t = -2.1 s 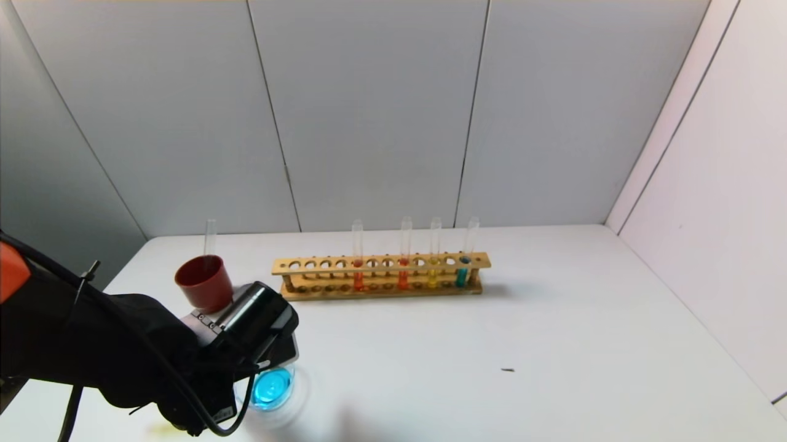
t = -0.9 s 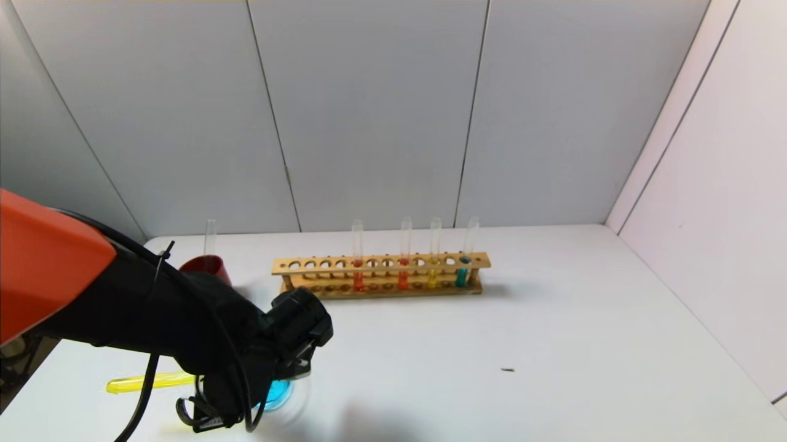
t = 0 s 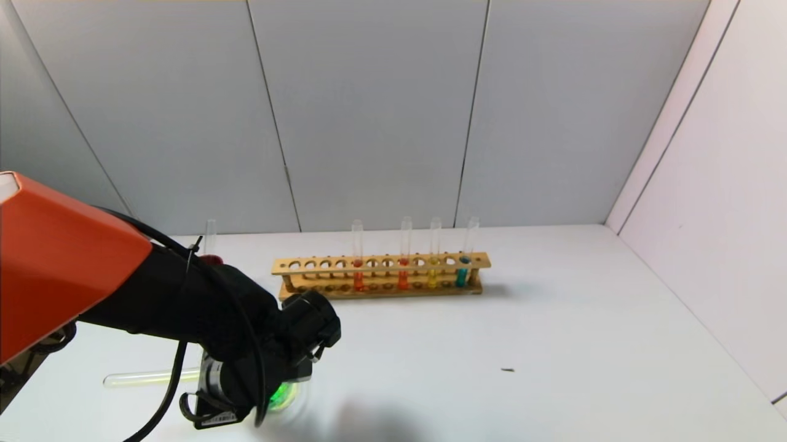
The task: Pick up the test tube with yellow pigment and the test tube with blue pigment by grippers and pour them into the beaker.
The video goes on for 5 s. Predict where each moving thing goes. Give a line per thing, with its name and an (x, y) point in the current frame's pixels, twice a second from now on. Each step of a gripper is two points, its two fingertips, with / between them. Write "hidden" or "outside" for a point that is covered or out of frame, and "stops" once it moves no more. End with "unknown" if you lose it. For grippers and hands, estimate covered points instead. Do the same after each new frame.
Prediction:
test tube with yellow pigment: (182, 376) (190, 368) (195, 364) (186, 368) (175, 372) (175, 372) (179, 368) (182, 357) (191, 345) (175, 288) (157, 229)
robot's left gripper: (216, 367)/(214, 378) (222, 363)/(221, 374) (227, 360)/(224, 371) (218, 367)/(214, 379) (211, 370)/(207, 382) (211, 370)/(207, 382) (214, 370)/(210, 382) (224, 349)/(223, 360) (226, 324)/(231, 333) (205, 266)/(215, 270) (155, 208)/(167, 209)

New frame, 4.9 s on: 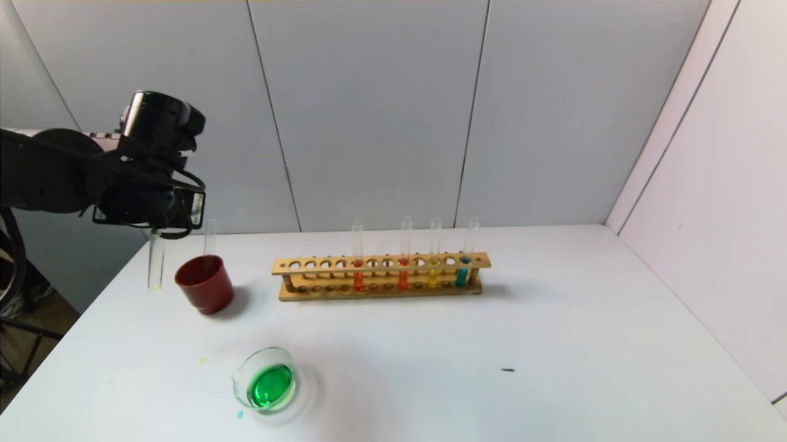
test tube with yellow pigment: (157, 232) (164, 216) (194, 216) (198, 232) (199, 248) (201, 259) (206, 262) (212, 264) stops
robot's left gripper: (160, 213)/(172, 214) (158, 201)/(169, 201) (187, 203)/(196, 202) (196, 212)/(205, 211) (194, 234)/(203, 233) (196, 250)/(206, 249) (175, 249)/(218, 242) (150, 228)/(215, 220) (64, 166)/(156, 165) outside outside

